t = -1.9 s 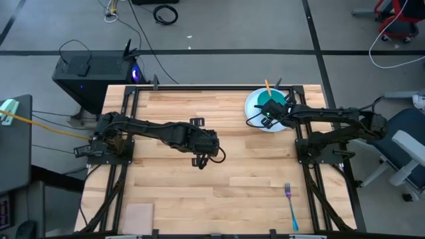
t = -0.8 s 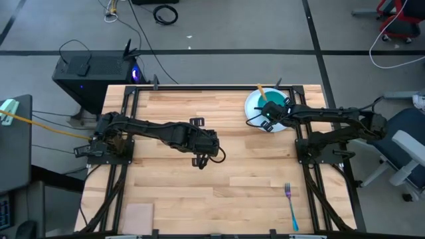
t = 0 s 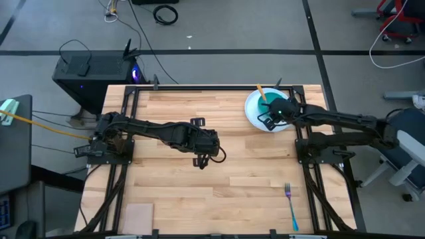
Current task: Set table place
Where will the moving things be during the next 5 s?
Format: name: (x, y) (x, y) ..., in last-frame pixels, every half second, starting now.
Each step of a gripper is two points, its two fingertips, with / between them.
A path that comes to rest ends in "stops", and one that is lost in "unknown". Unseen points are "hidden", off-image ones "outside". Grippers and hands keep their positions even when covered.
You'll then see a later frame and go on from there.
robot's right gripper: (270, 112)/(273, 109) (277, 115)/(277, 115) (288, 144)/(288, 144) (301, 185)/(301, 185) (298, 204)/(299, 204) (292, 204)/(296, 201) (291, 201)/(295, 198) (291, 201)/(296, 199) (288, 209)/(292, 206) (288, 208)/(292, 205) (290, 204)/(293, 201)

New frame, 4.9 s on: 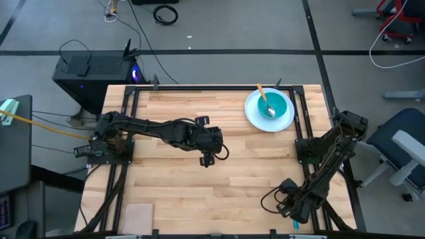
iridescent fork: (291, 206) (291, 205) (290, 202) (289, 200) (287, 199) (286, 195) (284, 190) (270, 178) (249, 160) (236, 133) (233, 115)
robot's left gripper: (214, 137)/(215, 143) (214, 137)/(215, 143) (214, 137)/(215, 143) (214, 137)/(215, 143) (214, 137)/(215, 143) (214, 137)/(215, 143) (214, 137)/(215, 143) (214, 137)/(215, 143) (207, 140)/(207, 146) (199, 145)/(200, 151) (198, 148)/(198, 155)
robot's right gripper: (289, 206)/(293, 203) (288, 202)/(292, 199) (286, 196)/(290, 193) (288, 199)/(292, 196) (287, 200)/(291, 197) (286, 196)/(287, 196) (282, 190)/(282, 190) (271, 181)/(271, 181) (249, 159)/(249, 158) (233, 130)/(233, 130) (234, 108)/(234, 108)

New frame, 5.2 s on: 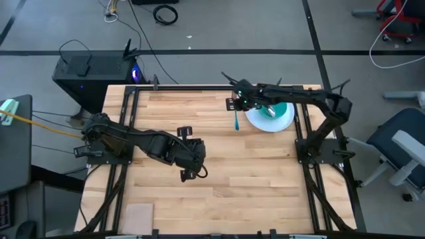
robot's left gripper: (198, 148)/(198, 155) (197, 149)/(198, 155) (197, 149)/(198, 155) (197, 149)/(198, 155) (197, 149)/(198, 155) (197, 149)/(198, 155) (198, 151)/(198, 152) (198, 145)/(198, 145) (193, 150)/(193, 150) (175, 152)/(175, 152) (172, 162)/(171, 162)
robot's right gripper: (235, 107)/(235, 107) (237, 109)/(237, 109) (238, 108)/(238, 108) (238, 107)/(239, 107) (237, 107)/(239, 107) (240, 103)/(240, 103) (246, 98)/(246, 98) (258, 122)/(258, 122) (273, 152)/(273, 152) (286, 163)/(286, 163) (277, 173)/(277, 173)

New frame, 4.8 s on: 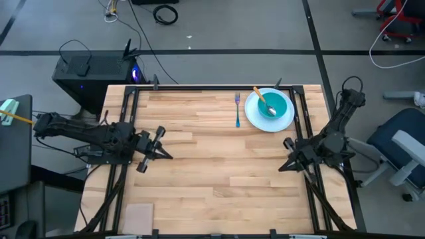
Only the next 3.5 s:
robot's left gripper: (173, 158)/(173, 158) (169, 164)/(169, 164) stops

